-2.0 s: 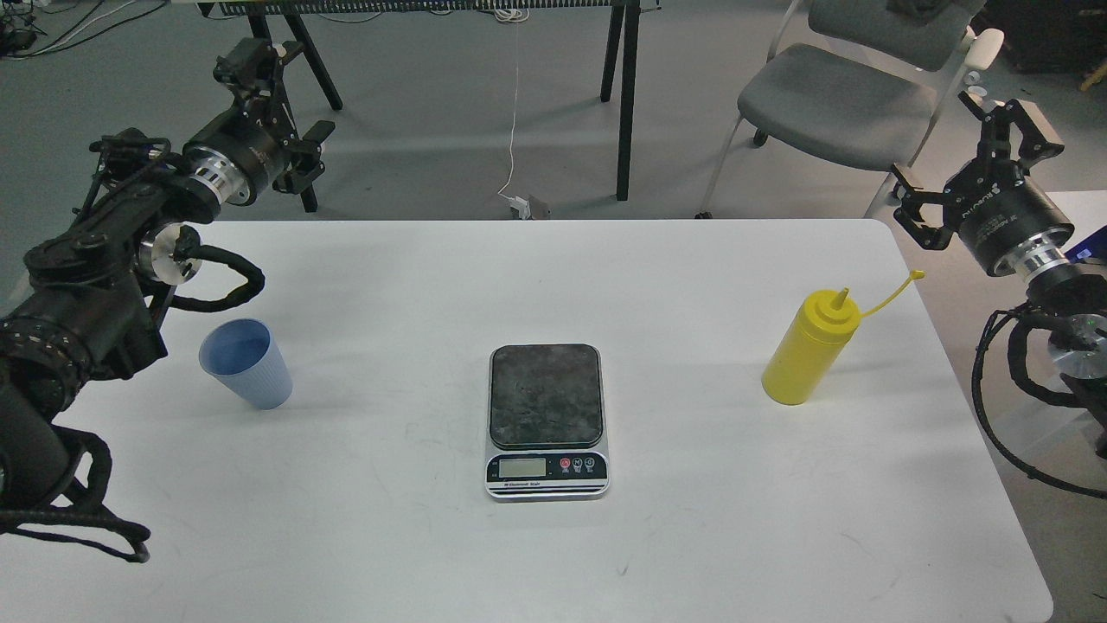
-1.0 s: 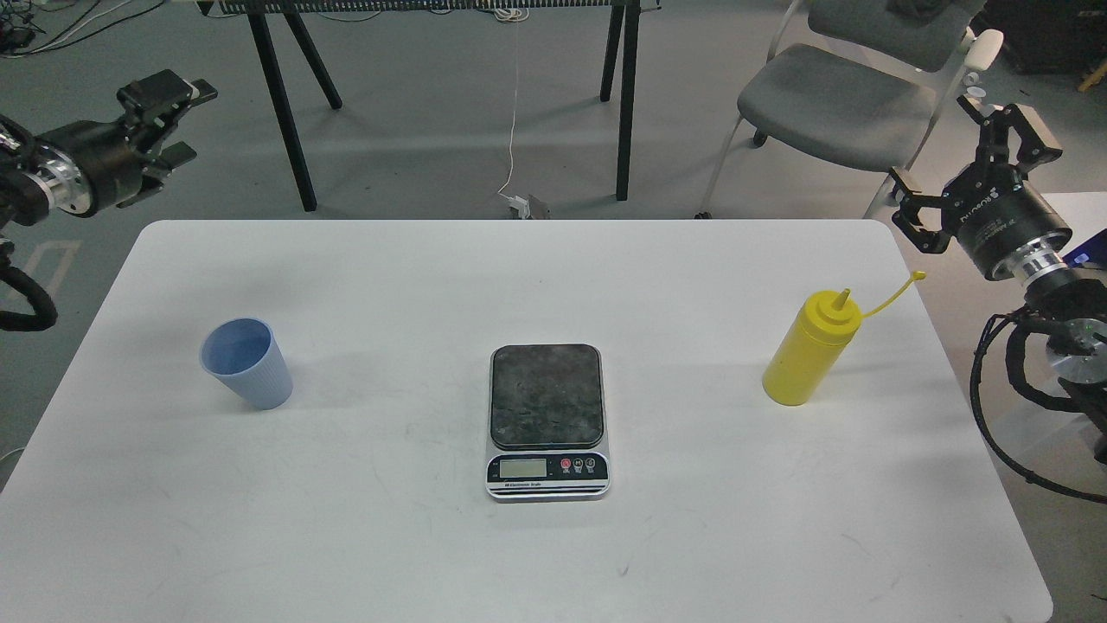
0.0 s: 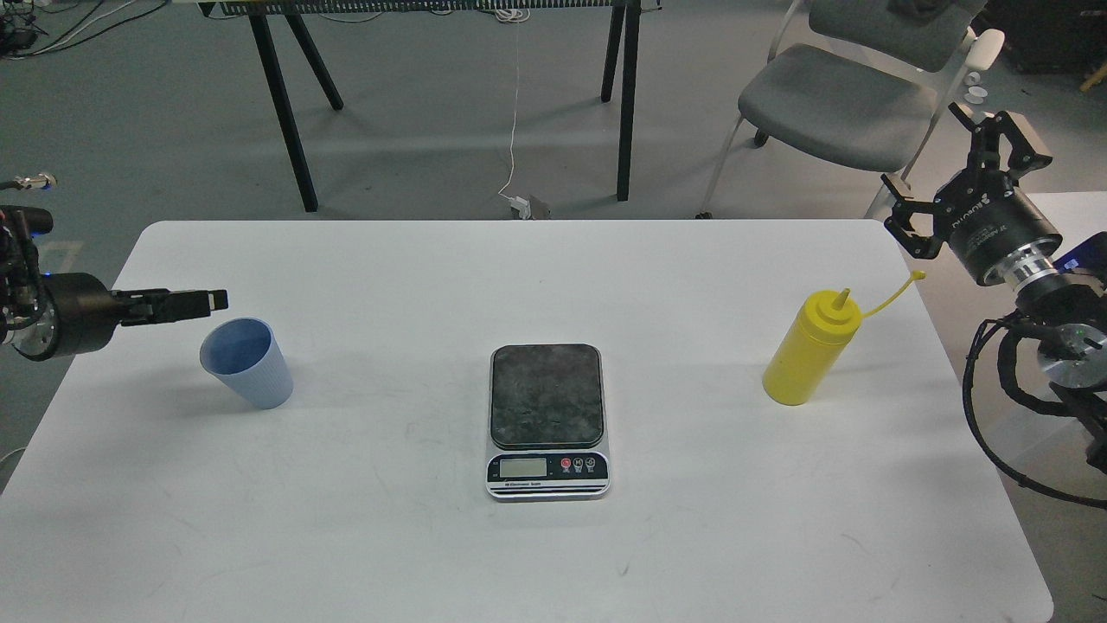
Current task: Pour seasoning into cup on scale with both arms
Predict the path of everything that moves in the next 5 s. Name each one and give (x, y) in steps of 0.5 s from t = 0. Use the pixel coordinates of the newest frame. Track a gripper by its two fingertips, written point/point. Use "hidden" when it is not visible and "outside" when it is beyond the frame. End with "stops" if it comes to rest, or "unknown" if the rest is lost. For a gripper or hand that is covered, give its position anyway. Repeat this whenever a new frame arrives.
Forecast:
blue plastic cup: (247, 363) (247, 363) (247, 363) (244, 359) (249, 347) (395, 253) (499, 255) (553, 323) (560, 346) (538, 355) (554, 347)
robot's left gripper: (223, 299)/(165, 299) (236, 333)/(179, 335) (231, 339)/(195, 341) (210, 340)/(203, 340) (216, 329)/(211, 329) (355, 224)/(350, 225) (474, 231)/(468, 232) (525, 299)/(520, 300) (538, 321)/(531, 320) (512, 341)/(503, 339) (508, 324)/(497, 322)

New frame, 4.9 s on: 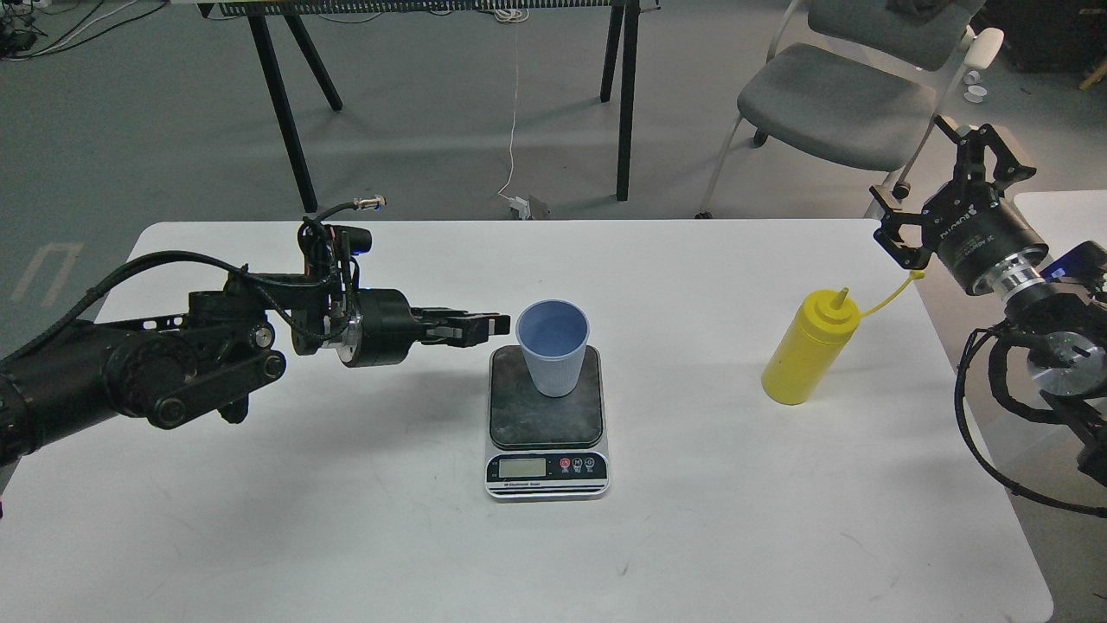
robot's left gripper: (509, 324)/(499, 322) (504, 251)/(472, 258) outside outside/(447, 49) outside/(423, 41) outside/(464, 40) outside/(453, 38) outside/(440, 36) outside/(440, 36) outside/(441, 38) outside/(447, 40)
robot's right gripper: (940, 118)/(877, 181) (934, 119)/(872, 182) (944, 112)/(880, 175) (1001, 117)/(922, 179) (980, 304)/(905, 349) (868, 341)/(803, 386) (874, 331)/(806, 372) (851, 340)/(783, 372) (855, 338)/(787, 364) (844, 325)/(778, 350) (828, 305)/(797, 318)

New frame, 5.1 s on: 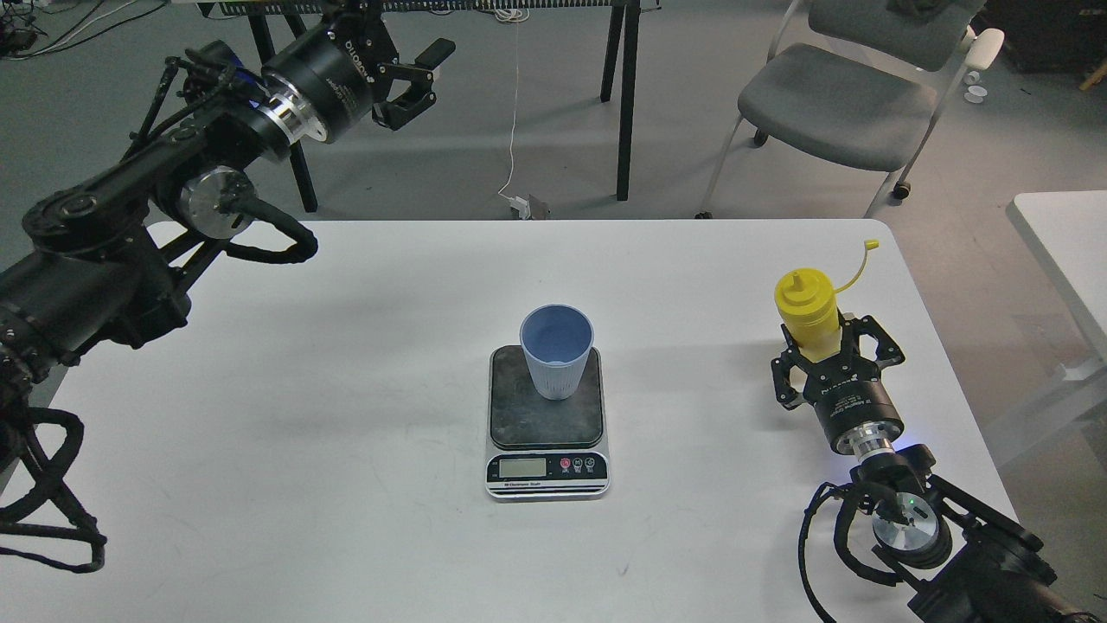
yellow squeeze bottle: (815, 324) (699, 201) (668, 150) (609, 194) (574, 202) (621, 170) (740, 182) (860, 194) (875, 247) (867, 290) (852, 312)
robot's right gripper: (823, 303)/(793, 318) (685, 176)/(675, 206) (642, 140)/(661, 149) (576, 202)/(599, 194) (551, 209)/(573, 197) (592, 166)/(610, 176) (758, 103)/(724, 142) (892, 170)/(845, 189) (889, 238)/(843, 247) (880, 278)/(838, 284) (863, 301)/(823, 305)

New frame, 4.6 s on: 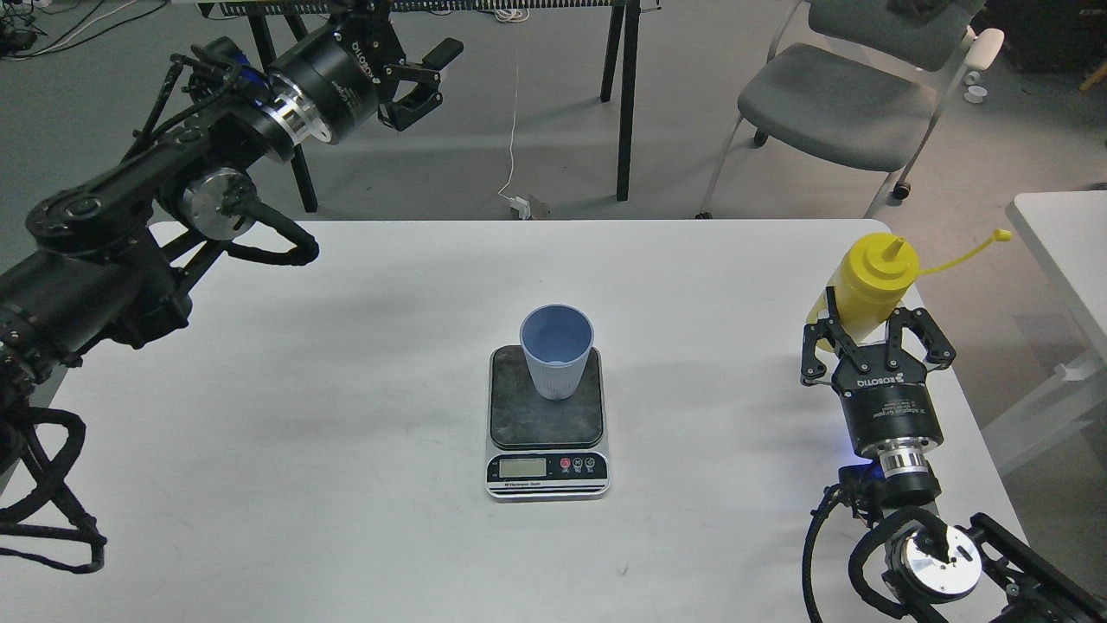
yellow squeeze bottle: (863, 294) (849, 317) (835, 339) (825, 350) (815, 336) (809, 329) (806, 333) (804, 336) (799, 347) (798, 358) (804, 362)
robot's right gripper: (876, 282)/(834, 287) (856, 303)/(816, 308) (841, 334)/(802, 339) (840, 339)/(803, 344) (819, 318)/(784, 319) (821, 321)/(786, 321) (823, 321)/(785, 322) (823, 324)/(780, 326) (823, 336)/(775, 339) (833, 346)/(759, 352) (832, 352)/(757, 358)

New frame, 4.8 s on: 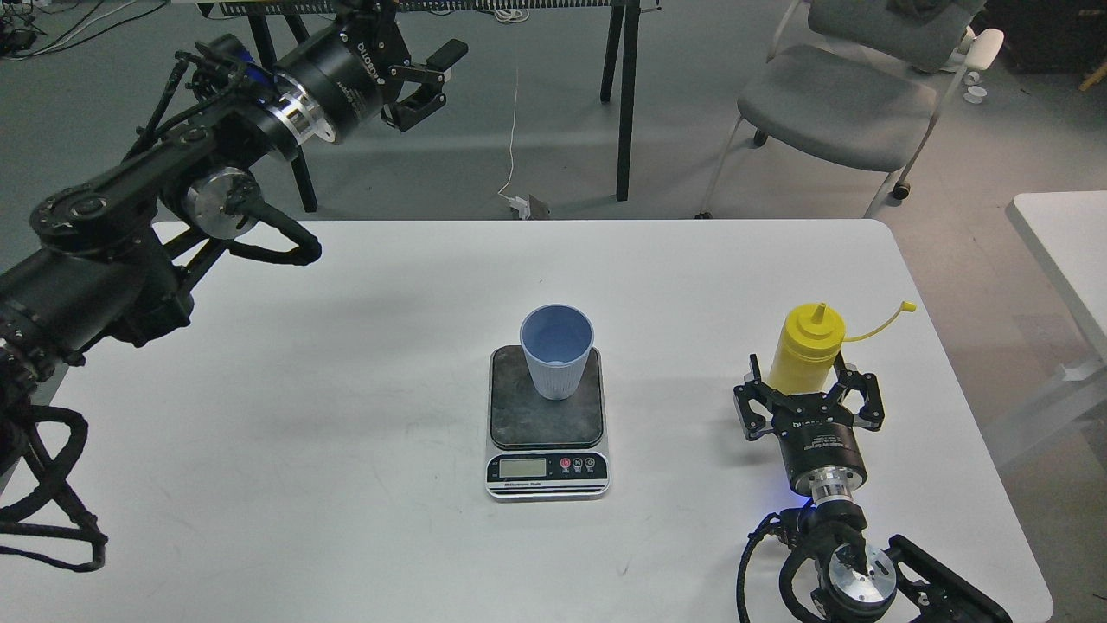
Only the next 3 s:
robot's left gripper: outside/(458, 40) outside/(458, 43) outside/(460, 44) outside/(460, 41) outside/(467, 28) outside/(451, 21) (291, 29)/(332, 102)
robot's right gripper: (834, 349)/(759, 355) (833, 362)/(757, 367) (869, 399)/(791, 406) (1062, 355)/(969, 382) (1033, 9)/(937, 78) (757, 32)/(690, 98) (792, 22)/(723, 90)

